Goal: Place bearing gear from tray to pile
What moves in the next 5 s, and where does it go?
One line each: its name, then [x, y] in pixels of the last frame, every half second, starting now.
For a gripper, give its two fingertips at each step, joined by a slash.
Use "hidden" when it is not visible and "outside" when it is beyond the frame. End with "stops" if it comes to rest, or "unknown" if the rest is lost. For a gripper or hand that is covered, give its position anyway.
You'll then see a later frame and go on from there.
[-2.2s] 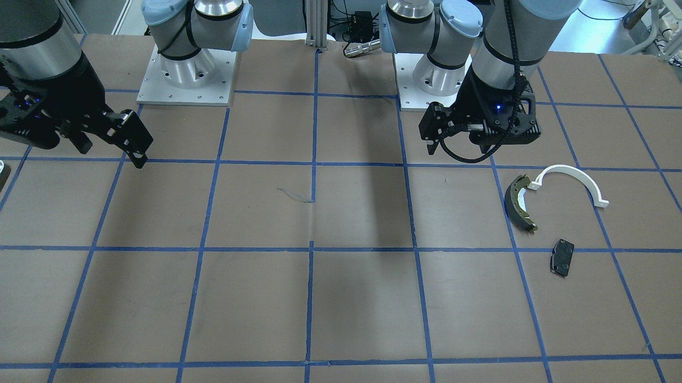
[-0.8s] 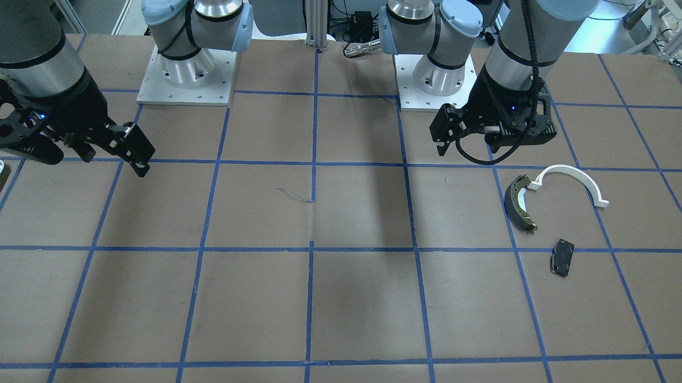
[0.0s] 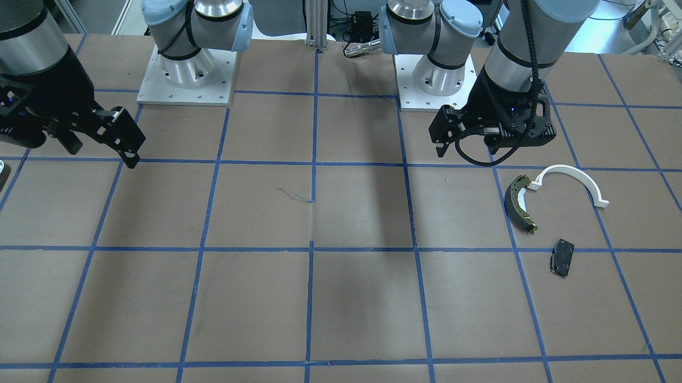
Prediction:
robot's right gripper: [133, 164]/[80, 151] [143, 160]/[87, 150] [48, 157]/outside outside outside outside outside outside outside outside outside

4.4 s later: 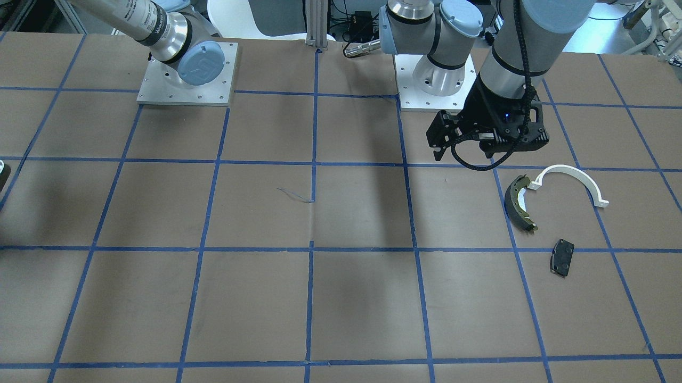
robot's left gripper: [485, 157]/[438, 159] [485, 158]/[439, 161] [484, 158]/[438, 161] [483, 160]/[437, 162] [483, 162]/[437, 164] [483, 168]/[437, 170] [485, 159]/[439, 161] [486, 155]/[440, 158] [482, 156]/[438, 159] [476, 168]/[433, 171] [452, 198]/[408, 198]
robot's right gripper: outside outside outside outside outside [125, 208]/[114, 210] [232, 235]/[222, 235] [307, 255]/[297, 254] [326, 255]/[310, 253] [323, 257]/[291, 253] [268, 245]/[232, 242]

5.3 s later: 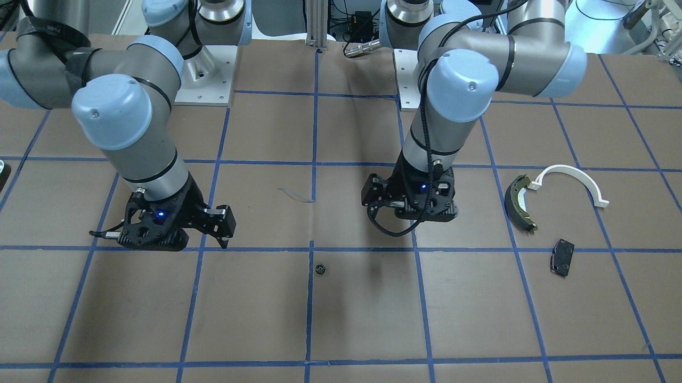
robot's left gripper: [419, 218]/[374, 215] [371, 244]/[329, 237] [354, 264]/[315, 254] [339, 273]/[301, 262] [334, 271]/[302, 261] [331, 269]/[308, 261] [328, 269]/[309, 264] [325, 266]/[315, 263] [375, 268]/[364, 266] [488, 275]/[476, 276] [585, 254]/[574, 255]
robot's right gripper: [225, 244]/[188, 242] [130, 229]/[90, 232] [19, 206]/outside outside outside outside outside outside outside outside [71, 209]/[59, 213]

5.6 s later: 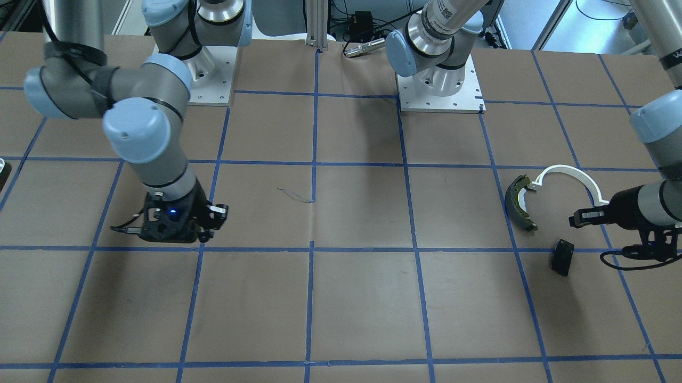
small black bearing gear: [572, 221] [553, 217] [549, 216] [547, 216] [545, 215] hidden [545, 215] stops
robot's left gripper: [577, 221]/[568, 221] [557, 217]/[549, 218] [554, 212]/[547, 213] [558, 209]/[540, 211] [581, 216]/[547, 219] [552, 241]/[510, 245] [461, 251]/[418, 252] [386, 256]/[345, 250] [367, 268]/[329, 259] [356, 266]/[319, 257] [349, 263]/[323, 257]
robot's right gripper: [217, 235]/[206, 235] [307, 259]/[298, 256] [330, 261]/[315, 256] [313, 265]/[272, 257] [231, 223]/[181, 222] [191, 174]/[135, 173] [189, 159]/[133, 158] [188, 154]/[130, 152] [191, 152]/[133, 151] stops

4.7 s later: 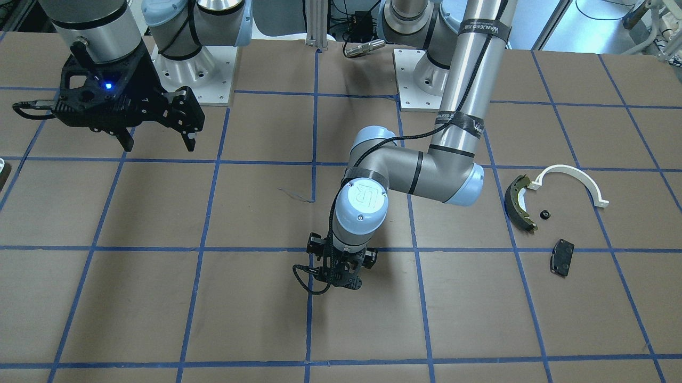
small black bearing gear: hidden hidden hidden hidden hidden hidden hidden [568, 221] [559, 212] stops
robot's left gripper: [354, 265]/[319, 256] [347, 263]/[325, 257] [343, 262]/[332, 259] [358, 260]/[348, 258] [442, 268]/[432, 267] [546, 259]/[535, 259] [583, 234]/[573, 234] [571, 217]/[563, 217] [563, 211]/[555, 211] stops

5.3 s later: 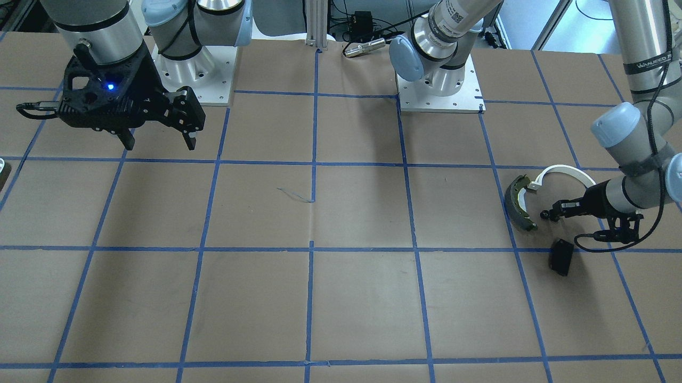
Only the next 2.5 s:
robot's left gripper: [561, 214]/[551, 214] [577, 213]/[553, 214] [592, 216]/[556, 217] [550, 211]/[505, 210] [479, 188]/[429, 184] [467, 175]/[417, 170]

